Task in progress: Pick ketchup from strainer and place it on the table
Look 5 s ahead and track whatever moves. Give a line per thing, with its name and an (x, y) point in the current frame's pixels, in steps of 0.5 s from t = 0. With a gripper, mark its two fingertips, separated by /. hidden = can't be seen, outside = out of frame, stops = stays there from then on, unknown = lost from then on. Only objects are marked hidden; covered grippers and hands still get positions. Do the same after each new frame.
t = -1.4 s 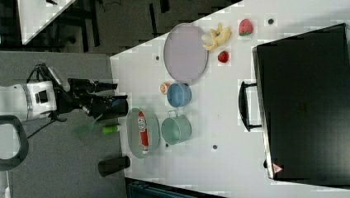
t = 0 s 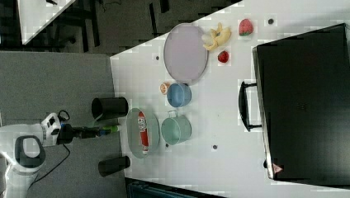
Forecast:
red ketchup bottle: (143, 132) (143, 132) (143, 132) (143, 132) (141, 131) (135, 122) (126, 110) (133, 102) (183, 105) (202, 105) (207, 108)
robot gripper: (118, 129)/(110, 131) (124, 128)/(116, 129) (135, 131)/(127, 131) (147, 134)/(140, 134) (146, 132)/(139, 132) (140, 123)/(132, 123) (132, 112)/(124, 112) (139, 106)/(131, 105) (184, 114)/(177, 110) (206, 114)/(199, 111) (211, 117)/(204, 114)

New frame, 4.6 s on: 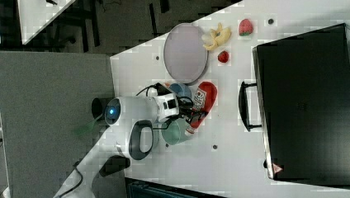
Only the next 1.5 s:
red ketchup bottle: (202, 105) (207, 108) stops
robot gripper: (207, 114)/(200, 110) (211, 118)/(204, 114) (181, 117)/(172, 107) (124, 113)/(112, 90)

